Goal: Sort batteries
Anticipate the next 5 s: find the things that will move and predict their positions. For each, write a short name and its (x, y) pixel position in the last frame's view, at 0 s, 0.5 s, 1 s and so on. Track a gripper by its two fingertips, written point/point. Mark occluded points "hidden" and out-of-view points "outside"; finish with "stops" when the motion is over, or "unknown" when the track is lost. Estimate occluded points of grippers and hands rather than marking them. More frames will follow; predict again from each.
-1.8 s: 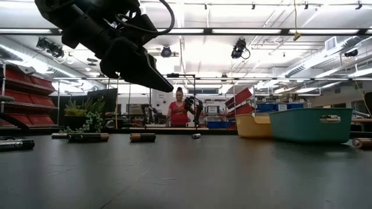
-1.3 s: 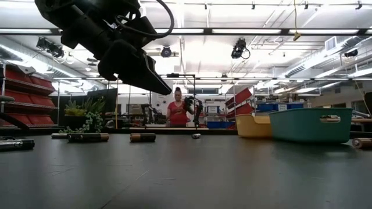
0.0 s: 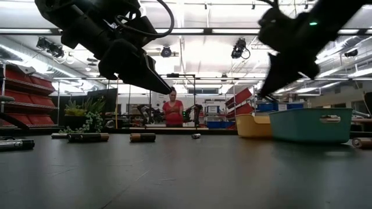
black and copper battery: (366, 143) (366, 143) (366, 143) (366, 143) (366, 143) (364, 143) (364, 143) (299, 127) (280, 105) (289, 94) hidden
teal plastic bin: (311, 125) (311, 125) (311, 125) (311, 125) (311, 125) (311, 125) (311, 125) (299, 125) stops
left gripper: (169, 93)/(171, 91) (169, 94)/(171, 91) (169, 94)/(171, 91) (169, 93)/(172, 90) (170, 90)/(173, 87) (173, 85)/(176, 82) (175, 84)/(177, 81) (175, 83)/(177, 80) (172, 88)/(175, 85) (171, 90)/(173, 87) (173, 86)/(176, 83)
right gripper: (262, 97)/(259, 94) (255, 101)/(251, 99) (283, 88)/(280, 86) (300, 80)/(297, 78) outside (371, 145)/(366, 139) (370, 145)/(366, 141) (304, 132)/(301, 127) (280, 109)/(277, 105) (284, 94)/(281, 92) (261, 87)/(256, 83)

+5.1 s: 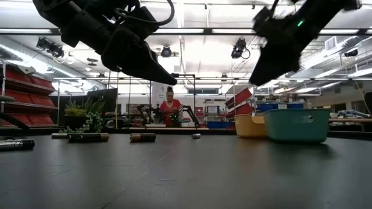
black and copper battery: (142, 138) (142, 138) (142, 138) (142, 138) (142, 138) (135, 138) (127, 138) (125, 138) (125, 138) (124, 138) (128, 134)
black and copper battery: (84, 138) (84, 138) (84, 138) (84, 138) (84, 138) (84, 138) (84, 138) (84, 138) (84, 138) (76, 138) (80, 138)
black and copper battery: (95, 137) (95, 137) (95, 137) (95, 137) (95, 137) (95, 137) (95, 137) (95, 137) (95, 137) (85, 138) (90, 138)
teal plastic bin: (296, 125) (302, 125) (307, 125) stops
left gripper: (174, 85)/(176, 82) (172, 88)/(174, 85) (170, 90)/(173, 87) (160, 110)/(163, 108) (148, 135)/(151, 133) (148, 136)/(152, 134) (154, 130)/(157, 127) (148, 129)/(152, 127) (133, 134)/(137, 131) (134, 140)/(137, 136) (139, 136)/(141, 134)
right gripper: (254, 85)/(249, 81) (258, 120)/(255, 118) (239, 92)/(236, 88) (226, 76)/(224, 72) (216, 62)/(214, 59) (217, 60)/(215, 57) (219, 60)/(217, 56) (221, 64)/(219, 60) (221, 66)/(219, 62) stops

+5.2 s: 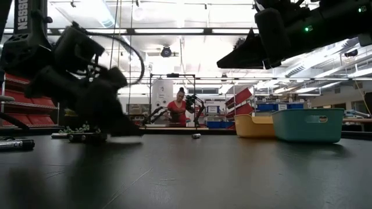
black and copper battery: (130, 131) (167, 99) (216, 34) (227, 18) (226, 24) (224, 23) (210, 63) (196, 103) (186, 134) (195, 133) (201, 133)
left gripper: (141, 134)/(143, 132) (178, 101)/(180, 99) (226, 36)/(226, 31) (235, 19)/(235, 15) (234, 25)/(234, 20) (235, 22)/(234, 17) (214, 49)/(214, 45) (193, 77)/(194, 74) (179, 102)/(181, 99) (183, 111)/(186, 108) (168, 102)/(171, 100)
right gripper: (219, 67)/(217, 63) (218, 71)/(214, 66) (218, 67)/(215, 62) (207, 49)/(203, 44) (202, 42)/(199, 36) (201, 38)/(199, 33) (215, 52)/(212, 47) (230, 66)/(226, 61) (236, 77)/(232, 72) (215, 84)/(211, 80) (206, 113)/(202, 111)

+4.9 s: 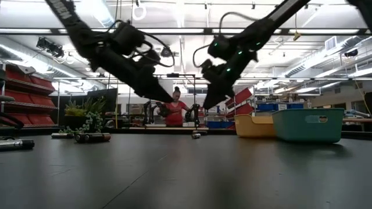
black and copper battery: (200, 133) (204, 132) (204, 132) (204, 132) (205, 132) (206, 133) (207, 133) (209, 133) (211, 133) (210, 133) (216, 116)
left gripper: (170, 102)/(173, 100) (159, 103)/(162, 100) (160, 101)/(163, 98) (162, 98)/(164, 95) (162, 99)/(164, 96) (162, 99)/(164, 96) (162, 99)/(164, 96) (161, 100)/(163, 98) stops
right gripper: (206, 109)/(203, 107) (203, 127)/(199, 126) (206, 129)/(202, 128) (210, 131)/(207, 130) (210, 130)/(207, 128) (211, 132)/(208, 130) (212, 134)/(209, 132) (215, 135)/(212, 133) (218, 135)/(215, 134) (218, 135)/(216, 134) (222, 118)/(219, 117)

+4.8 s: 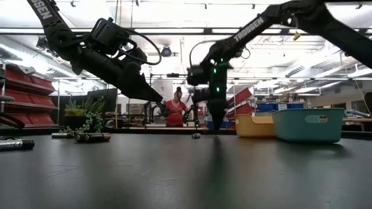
black and copper battery: (213, 128) (222, 99) (307, 103) hidden hidden hidden hidden hidden hidden hidden hidden
black and copper battery: (88, 138) (88, 138) (88, 138) (88, 138) (88, 138) (88, 138) (88, 138) (86, 138) (92, 131) (127, 95) (162, 60)
left gripper: (160, 102)/(163, 99) (159, 105)/(162, 102) (159, 103)/(163, 99) (158, 106)/(160, 102) (123, 114)/(126, 111) (94, 115)/(100, 112) (84, 135)/(91, 133) (77, 142)/(84, 139) (84, 134)/(90, 132) (121, 100)/(125, 96) (158, 65)/(161, 61)
right gripper: (218, 130)/(216, 129) (227, 100)/(224, 99) (308, 101)/(305, 100) (313, 111)/(310, 110) (215, 64)/(212, 60) (190, 66)/(188, 62) (189, 65)/(187, 61) (189, 66)/(187, 62) (189, 64)/(187, 59) (188, 48)/(186, 42) (187, 32)/(184, 25)

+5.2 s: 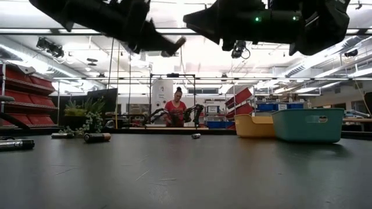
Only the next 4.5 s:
black and copper battery: (176, 46) (180, 44) (184, 42) (220, 60) (271, 88) hidden hidden hidden hidden hidden
left gripper: (173, 52)/(176, 47) (176, 49)/(178, 44) (179, 45)/(181, 41) (178, 56)/(180, 52) (172, 80)/(174, 77) (148, 93)/(152, 90) (112, 107)/(117, 105) (103, 123)/(108, 120) (94, 139)/(98, 135) (90, 142)/(95, 139)
right gripper: (187, 26)/(184, 18) (186, 28)/(183, 22) (185, 31)/(182, 26) (216, 53)/(214, 50) (276, 101)/(272, 99) (267, 95)/(262, 92) (234, 57)/(227, 53) (226, 62)/(221, 59) (218, 67)/(215, 64) (216, 69)/(213, 66)

